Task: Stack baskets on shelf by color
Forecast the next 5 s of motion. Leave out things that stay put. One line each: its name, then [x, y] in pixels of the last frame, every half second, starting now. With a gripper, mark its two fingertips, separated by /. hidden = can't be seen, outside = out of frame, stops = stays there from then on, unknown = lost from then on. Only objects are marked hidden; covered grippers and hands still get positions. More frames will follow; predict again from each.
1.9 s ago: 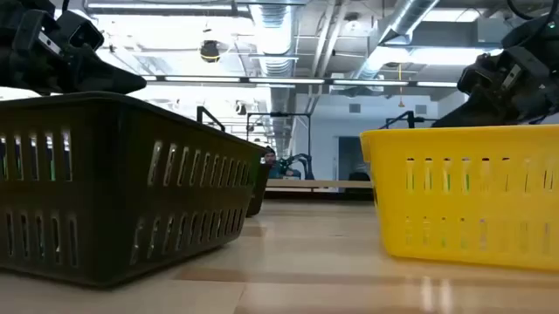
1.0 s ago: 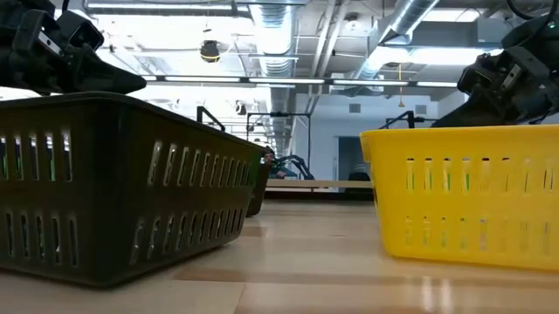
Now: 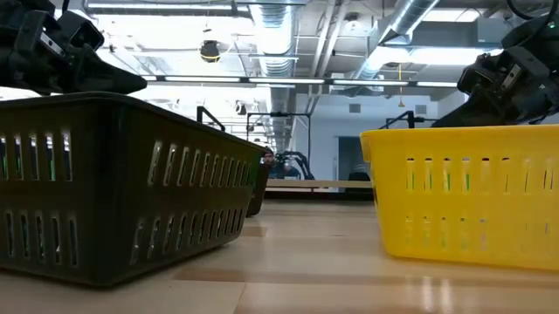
robot's left gripper: [146, 88]/[146, 88] [150, 87]/[150, 87] [152, 22]/[152, 22] outside outside outside outside outside outside outside outside
robot's right gripper: [434, 127]/[432, 131] [426, 118]/[424, 122] outside outside outside/[422, 2] [494, 47]/[494, 57] outside outside outside outside outside

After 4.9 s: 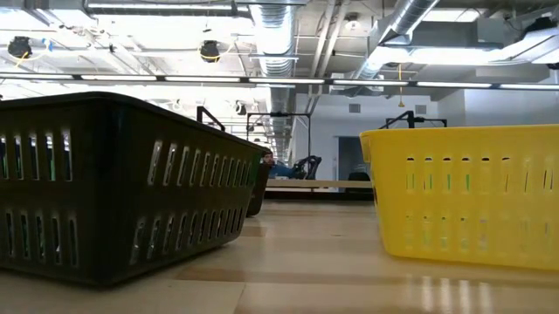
yellow slotted plastic basket: hidden hidden hidden [321, 44] [327, 95] [334, 140] [339, 156] [340, 163] stops
robot's left gripper: outside outside outside outside outside outside outside outside outside [204, 63]/[208, 55] [233, 153]/[238, 153]
robot's right gripper: outside outside outside [319, 20]/[319, 20] [332, 121]/[332, 122] [341, 137]/[341, 137] [342, 156]/[342, 156] [344, 159]/[344, 160] [336, 128]/[336, 129] outside outside

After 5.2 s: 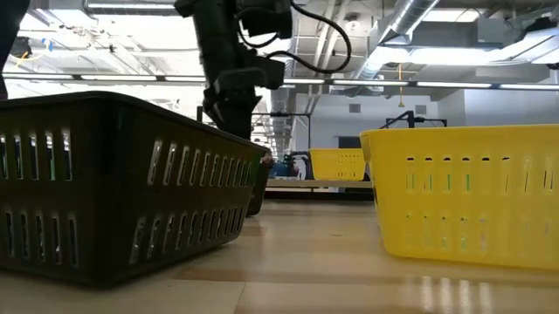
black slotted plastic basket: [223, 188] [223, 188] [223, 188] [223, 188] [223, 188] [229, 158] [234, 128] [240, 98] [243, 131] [245, 157] [246, 159]
robot's left gripper: [239, 153]/[246, 154] [227, 139]/[231, 139] [217, 160]/[216, 162] [215, 177]/[215, 180] [216, 178]/[216, 179] [223, 166]/[223, 166] [250, 81]/[250, 81] [245, 83]/[245, 83] [254, 118]/[254, 118] [255, 155]/[255, 155] [255, 151]/[255, 151]

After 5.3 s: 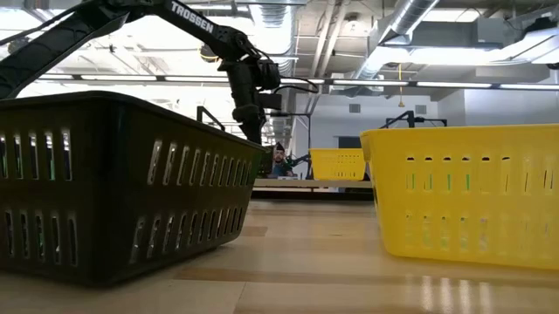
robot's left gripper: [259, 150]/[259, 150] [260, 149]/[259, 150] [267, 77]/[268, 70] outside outside outside outside outside outside outside outside
robot's right gripper: outside outside outside [386, 35]/[386, 35] [367, 117]/[367, 117] [375, 129]/[375, 129] [371, 157]/[371, 157] [362, 147]/[362, 147] [323, 87]/[325, 87] [324, 107]/[329, 112] [343, 144]/[345, 146]

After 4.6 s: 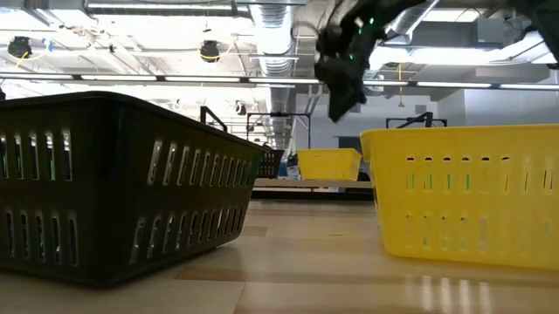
robot's right gripper: [330, 119]/[335, 124] [340, 141]/[342, 143] [336, 139]/[338, 142] [332, 146]/[335, 149] [333, 156]/[335, 158] [332, 157]/[332, 157] [331, 156]/[333, 158] [330, 156]/[330, 156] [329, 149]/[329, 149] [326, 140]/[328, 142] [327, 152]/[330, 157]

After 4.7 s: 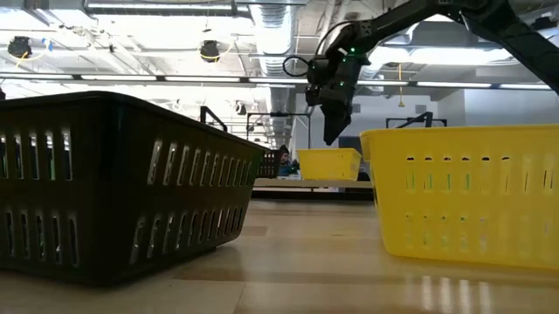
yellow slotted plastic basket: [329, 164] [340, 164] [349, 164] [346, 165] [345, 165] [344, 165] [344, 165] [344, 165] [337, 164] [321, 163] [317, 163]
robot's right gripper: [325, 142]/[328, 146] [328, 162]/[331, 167] [316, 147]/[318, 150] [336, 130]/[335, 136] [339, 142]/[336, 146] [343, 157]/[340, 160] [329, 148]/[326, 150] [327, 149]/[323, 149] [325, 156]/[322, 157] [314, 156]/[314, 156] [305, 153]/[305, 153]

